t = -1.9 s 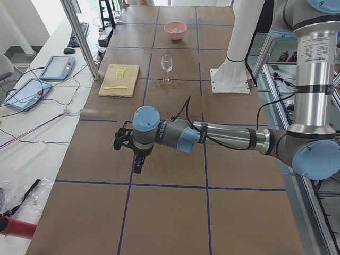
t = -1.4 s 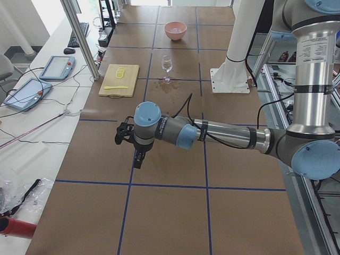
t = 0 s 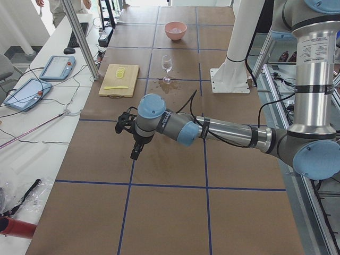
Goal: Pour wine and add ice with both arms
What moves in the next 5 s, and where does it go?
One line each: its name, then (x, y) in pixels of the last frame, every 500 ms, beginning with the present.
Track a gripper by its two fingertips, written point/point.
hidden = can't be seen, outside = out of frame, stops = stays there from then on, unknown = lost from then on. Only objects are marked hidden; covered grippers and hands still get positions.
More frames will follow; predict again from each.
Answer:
robot's left gripper: (135, 157)/(143, 140) (130, 151)/(141, 136) (139, 148)/(148, 136) (151, 149)/(160, 138) (162, 149)/(168, 138) (173, 150)/(176, 138) (180, 144)/(183, 132) (183, 137)/(186, 126) (183, 133)/(187, 123) (182, 131)/(185, 120) (181, 128)/(184, 117)

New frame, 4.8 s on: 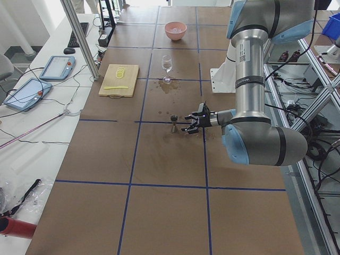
small metal jigger: (174, 124) (174, 124) (174, 124) (174, 124) (174, 124) (174, 123) (173, 116) (173, 104) (172, 93) (173, 80) (170, 74)
robot's left gripper: (181, 129)/(185, 119) (181, 127)/(184, 117) (179, 128)/(182, 117) (174, 129)/(176, 119) (172, 130)/(174, 119) (170, 128)/(172, 120) (170, 124)/(170, 121) (168, 115)/(168, 113) (168, 97)/(168, 94) (170, 81)/(172, 79) (165, 75)/(167, 74)

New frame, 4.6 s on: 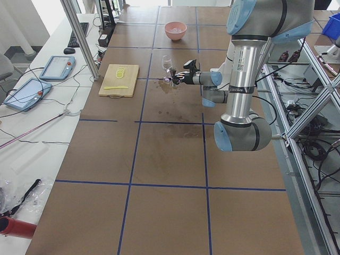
small metal jigger: (173, 77) (169, 73) (165, 69) (162, 66) (161, 65) (161, 63) (160, 62) (160, 61) stops
robot's left gripper: (169, 79)/(170, 77) (164, 73)/(166, 72) (162, 69)/(165, 69) (158, 67)/(161, 68) (158, 66)/(160, 66) (158, 65)/(160, 66) (158, 63)/(160, 64) (158, 63)/(160, 64) (156, 61)/(158, 63) (156, 60)/(158, 62) (158, 59)/(160, 61)

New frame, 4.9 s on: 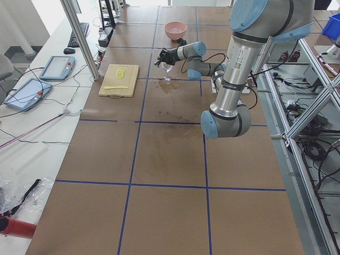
small metal jigger: (160, 59) (159, 58) (159, 57) (159, 56) (159, 56) (160, 71) (162, 89) (166, 104) (171, 115) (175, 123) (178, 125)
robot's left gripper: (158, 59)/(160, 61) (157, 57)/(158, 60) (155, 56)/(157, 58) (154, 56)/(155, 58) (155, 55)/(157, 57) (156, 66)/(158, 67) (158, 88)/(160, 87) (162, 107)/(164, 105) (170, 120)/(171, 117) (172, 126)/(173, 123) (175, 128)/(176, 126)

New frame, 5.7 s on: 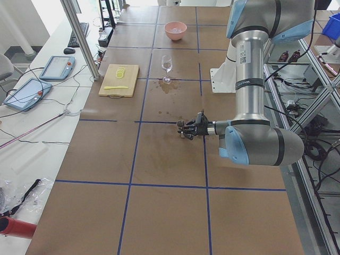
robot's left gripper: (178, 131)/(179, 129) (178, 132)/(178, 129) (178, 132)/(179, 129) (179, 133)/(180, 129) (182, 137)/(184, 130) (185, 140)/(189, 130) (189, 143)/(195, 133) (188, 150)/(195, 140) (183, 155)/(189, 143) (178, 154)/(185, 142) (168, 148)/(177, 136)

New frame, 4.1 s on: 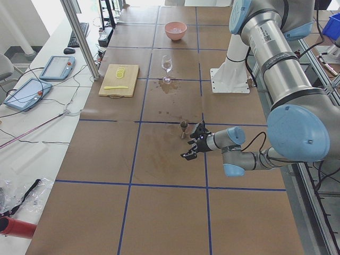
robot's left gripper: (181, 155)/(188, 144) (176, 153)/(184, 141) (165, 147)/(174, 135) (154, 144)/(162, 132) (139, 143)/(147, 129) (129, 134)/(136, 120) (128, 137)/(136, 122) (134, 141)/(142, 126) (139, 141)/(147, 126) stops
robot's right gripper: outside outside outside outside outside (170, 0)/outside (169, 4)/(168, 1) (171, 11)/(171, 7) (172, 21)/(172, 17) (174, 28)/(174, 23) (176, 31)/(176, 27)

